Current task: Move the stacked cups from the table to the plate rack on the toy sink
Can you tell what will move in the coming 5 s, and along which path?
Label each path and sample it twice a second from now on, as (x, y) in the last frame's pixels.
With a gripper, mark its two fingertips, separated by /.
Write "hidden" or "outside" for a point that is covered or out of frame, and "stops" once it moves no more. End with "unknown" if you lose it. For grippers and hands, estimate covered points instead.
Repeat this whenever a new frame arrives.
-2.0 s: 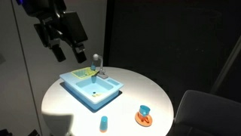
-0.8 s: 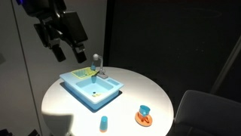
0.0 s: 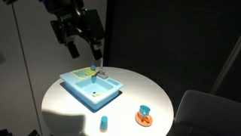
stacked blue and orange cups: (104, 124) (104, 124) (104, 124) (104, 124) (104, 124) (104, 124) (104, 124) (104, 124) (107, 126) (109, 115) (112, 100)
gripper: (98, 60)/(78, 59) (126, 68)/(102, 65) (131, 83)/(110, 79) (127, 95)/(108, 89) (119, 107)/(102, 99) (114, 118)/(98, 109) (110, 125)/(95, 116) (110, 128)/(97, 118) (110, 127)/(104, 123) (111, 125)/(105, 121) (115, 106)/(108, 103)

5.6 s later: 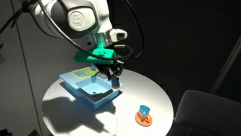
stacked blue and orange cups: (115, 81) (103, 73) (88, 72) (75, 76) (68, 77) (69, 73) (70, 70) (70, 68) (71, 69) (72, 68) (74, 67)
gripper: (117, 81)/(110, 80) (105, 70)/(99, 70) (91, 70)/(84, 70) (77, 75)/(69, 75) (70, 74)/(62, 75) (71, 69)/(63, 70) (73, 65)/(65, 67) (73, 66)/(66, 67) (73, 66)/(66, 67) (75, 65)/(67, 67) (77, 65)/(70, 66)

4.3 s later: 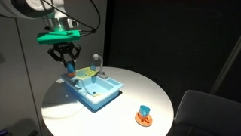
stacked blue and orange cups: (71, 69) (73, 67) (75, 67) (78, 64) (78, 65) (79, 66) (79, 67) (79, 67) (79, 68) stops
gripper: (74, 66)/(67, 67) (76, 65)/(70, 66) (78, 64)/(71, 65) (81, 62)/(75, 63) (81, 64)/(76, 64) (81, 64)/(75, 64) (83, 65)/(78, 64) (82, 66)/(77, 66) (81, 67)/(76, 67) (83, 67)/(78, 67) (83, 68)/(78, 67)

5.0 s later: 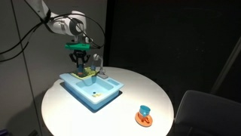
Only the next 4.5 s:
stacked blue and orange cups: (80, 70) (80, 70) (81, 73) (81, 76) stops
gripper: (83, 68)/(78, 67) (83, 68)/(78, 67) (83, 68)/(78, 67) (86, 67)/(75, 66) (85, 66)/(73, 65) (83, 61)/(70, 61) (78, 58)/(64, 58) (70, 59)/(55, 59) (62, 64)/(47, 61) (64, 68)/(52, 62)

